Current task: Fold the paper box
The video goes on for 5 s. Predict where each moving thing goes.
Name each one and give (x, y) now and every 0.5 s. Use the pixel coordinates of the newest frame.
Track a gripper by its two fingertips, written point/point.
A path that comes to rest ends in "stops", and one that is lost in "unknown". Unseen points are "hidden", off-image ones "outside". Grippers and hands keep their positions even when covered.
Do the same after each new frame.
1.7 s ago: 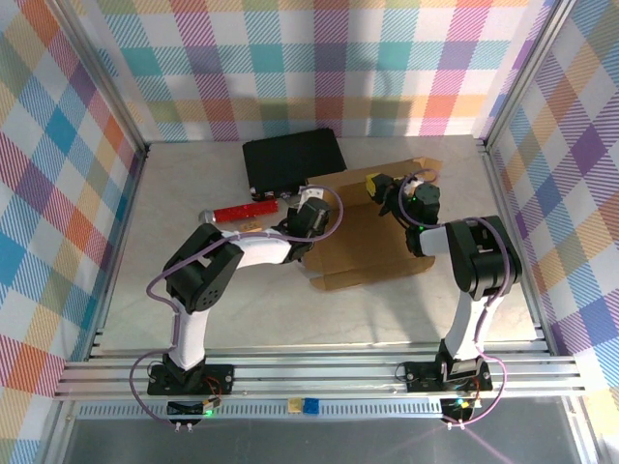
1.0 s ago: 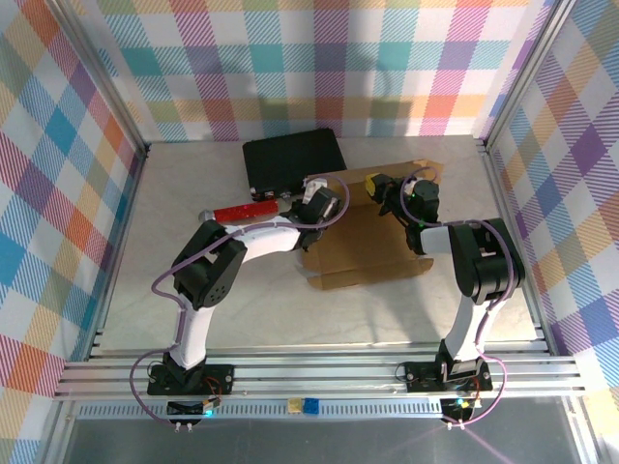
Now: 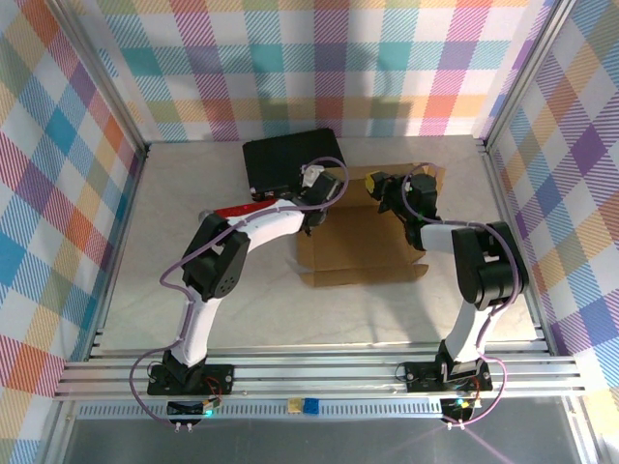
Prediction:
brown cardboard box: (366, 225) (365, 225) (362, 223) (355, 220) (347, 222) (339, 250) stops
robot's left gripper: (303, 196)/(304, 196) (302, 196)/(303, 196) (287, 198)/(303, 199) (300, 193)/(301, 193) (284, 195)/(285, 195) (281, 217)/(282, 218) stops
robot's right gripper: (366, 177)/(366, 177) (366, 176)/(366, 176) (362, 176)/(362, 176) (364, 174)/(364, 174) (373, 157)/(375, 179) (392, 169)/(404, 189) (409, 177)/(417, 192) (386, 177)/(395, 192) (380, 182)/(390, 196) (377, 184)/(384, 196) (378, 182)/(382, 192)

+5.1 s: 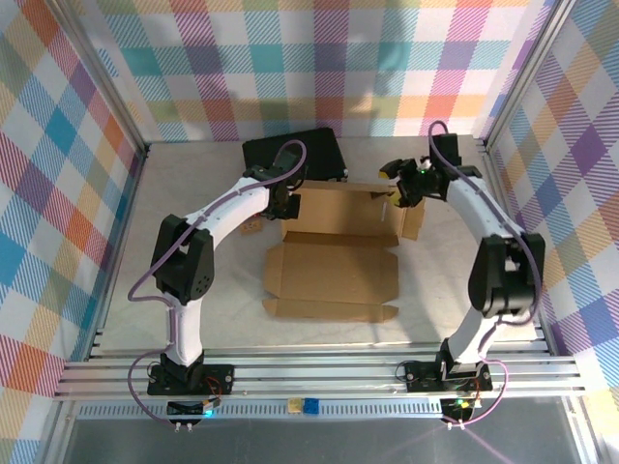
brown cardboard box: (339, 249) (339, 247) (339, 247) (337, 248) (335, 248) (335, 245) (334, 243) (330, 239) (322, 240) stops
robot's left gripper: (283, 212)/(284, 213) (283, 211)/(284, 211) (283, 211)/(284, 211) (283, 211)/(284, 211) (283, 210)/(284, 211) (278, 207)/(280, 207) (277, 205)/(278, 205) (277, 200)/(278, 200) (273, 202)/(274, 202) stops
robot's right gripper: (382, 176)/(389, 194) (416, 237)/(416, 237) (401, 251)/(401, 253) (385, 229)/(386, 230) (376, 234)/(377, 236) (433, 175)/(439, 184) (418, 202)/(420, 207) (403, 199)/(404, 203) (392, 200)/(393, 203) (396, 199)/(399, 203) (429, 189)/(432, 194)

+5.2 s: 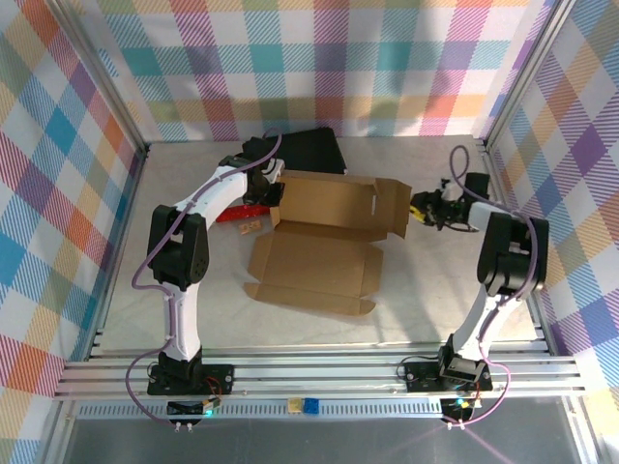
robot's right gripper: (406, 204)/(409, 210) (388, 210)/(390, 213) (377, 210)/(379, 214) (371, 197)/(375, 201) (368, 197)/(373, 201) (367, 193)/(373, 198) (367, 193)/(374, 198) (366, 191)/(374, 196) (366, 196)/(378, 198) (363, 203)/(376, 203) (364, 207)/(373, 206)

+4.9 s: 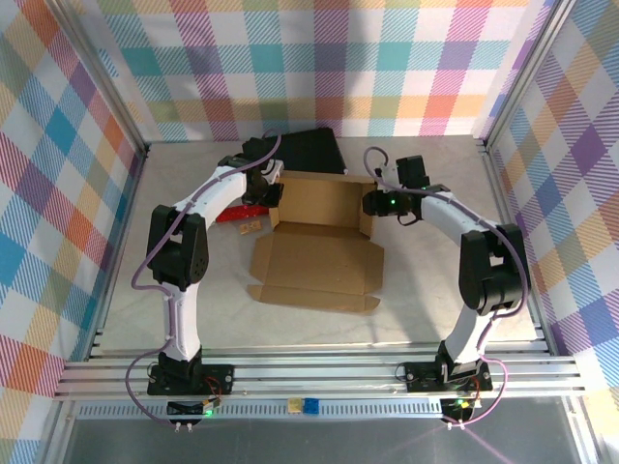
robot's right gripper: (364, 206)/(374, 205) (370, 205)/(372, 205) (374, 201)/(375, 201) (372, 203)/(377, 203) (361, 200)/(379, 201) (376, 222)/(385, 224) (369, 218)/(376, 219) (372, 217)/(379, 217) (372, 209)/(376, 209) (371, 204)/(371, 204) (371, 206)/(371, 206)

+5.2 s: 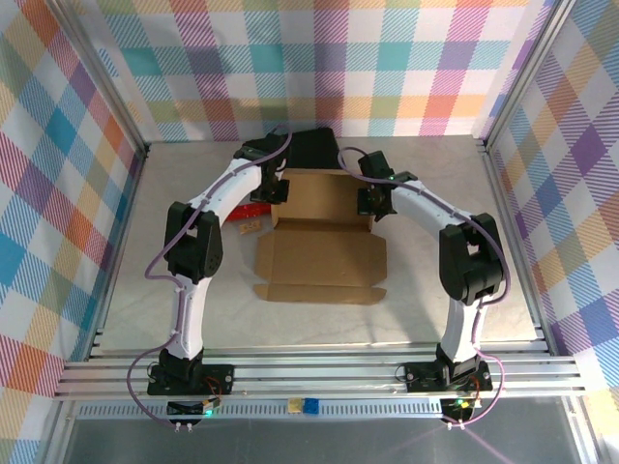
brown cardboard box: (321, 236) (321, 234) (320, 233) (322, 231) (332, 236) (344, 242) (350, 242) (351, 241) (352, 239) (356, 235) (360, 236)
robot's left gripper: (274, 201)/(275, 201) (272, 203)/(282, 204) (270, 198)/(285, 198) (260, 181)/(279, 176) (256, 197)/(274, 189) (257, 207)/(278, 197) (266, 248)/(290, 233) (293, 259)/(313, 245) (293, 262)/(310, 249) (313, 237)/(314, 237) (311, 223)/(312, 223)
robot's right gripper: (371, 207)/(371, 207) (370, 205)/(370, 205) (371, 205)/(371, 205) (380, 212)/(380, 212) (401, 235)/(401, 235) (411, 255)/(411, 255) (417, 261)/(417, 261) (417, 261)/(417, 261) (417, 261)/(417, 261) (417, 261)/(417, 261) (414, 241)/(429, 262)

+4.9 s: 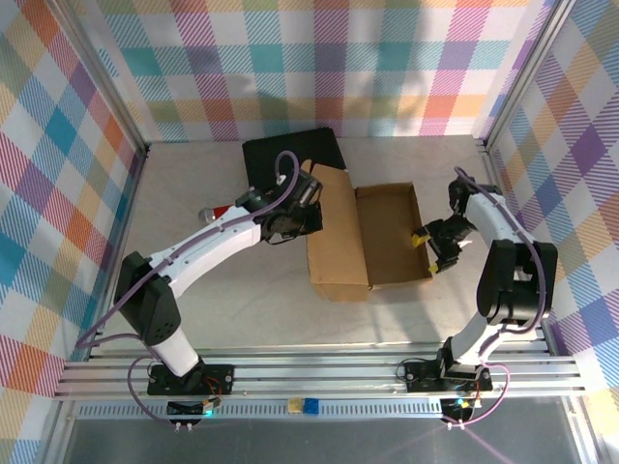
brown cardboard box: (364, 234) (340, 241) (320, 231) (308, 225) (304, 224) (304, 224) (304, 223) (307, 223) (310, 225) stops
robot's left gripper: (312, 223)/(313, 223) (295, 209)/(295, 209) (296, 186)/(296, 187) (299, 177)/(299, 178) (296, 176)/(296, 177) (295, 175)/(295, 176) (294, 161)/(300, 175) (223, 148)/(259, 156) (214, 213)/(234, 211) (229, 211)/(248, 212) (245, 212)/(254, 213)
robot's right gripper: (416, 247)/(430, 268) (399, 202)/(414, 215) (374, 178)/(386, 173) (359, 193)/(369, 181) (348, 184)/(356, 172) (346, 180)/(348, 176) (349, 185)/(349, 184) (354, 190)/(354, 190) (357, 190)/(357, 190) stops

